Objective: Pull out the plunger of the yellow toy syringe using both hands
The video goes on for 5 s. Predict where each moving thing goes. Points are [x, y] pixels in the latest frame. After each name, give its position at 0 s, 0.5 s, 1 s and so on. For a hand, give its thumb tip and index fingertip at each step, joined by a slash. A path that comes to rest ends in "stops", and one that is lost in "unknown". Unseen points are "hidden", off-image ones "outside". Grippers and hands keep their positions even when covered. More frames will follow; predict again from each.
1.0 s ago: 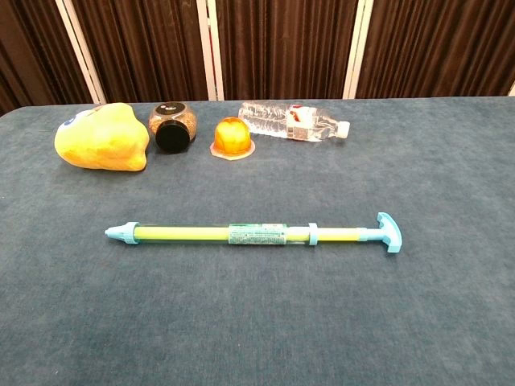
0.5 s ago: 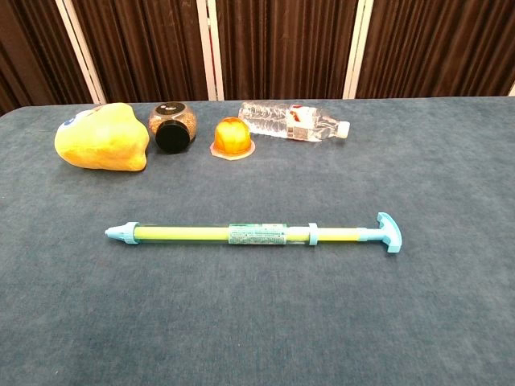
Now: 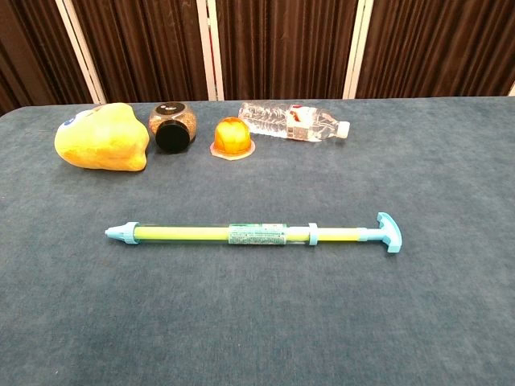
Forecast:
yellow and blue toy syringe: [256, 234] [256, 234] [256, 234] [256, 234] [256, 230] [264, 220] [300, 229] [322, 234] [330, 226] [332, 219] [336, 217]
left robot hand: outside [51, 235]/[71, 179] [131, 242]/[134, 208] [155, 245]/[153, 218] [163, 245]/[154, 227] [182, 245]/[169, 225] [211, 243]/[198, 219] [230, 239]/[217, 213] [243, 226]/[231, 198] [250, 215]/[237, 186] [255, 211]/[242, 182]
right robot hand: outside outside outside outside outside outside outside outside outside [476, 270]/[476, 240] [455, 265]/[458, 240]

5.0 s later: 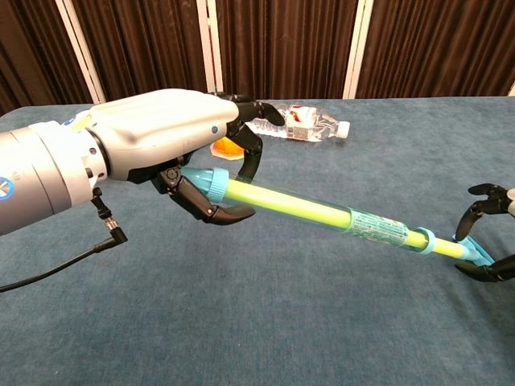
yellow and blue toy syringe: [336, 217] [337, 215] [336, 206] [338, 175] [342, 150] [344, 145] [350, 145] [356, 145] [372, 149] [367, 211] [367, 216]
left robot hand: [255, 211]/[241, 183] [258, 206]/[244, 178] [256, 197]/[242, 170] [252, 166]/[237, 144] [223, 145]/[209, 124] [177, 155]/[169, 131] [151, 170]/[144, 153] [149, 177]/[145, 157] [138, 193]/[151, 143] [126, 219]/[177, 133] [55, 235]/[95, 127]
right robot hand: [455, 265]/[458, 240] [449, 262]/[455, 245] [449, 252]/[455, 240] [467, 222]/[473, 210] outside outside outside outside outside outside outside

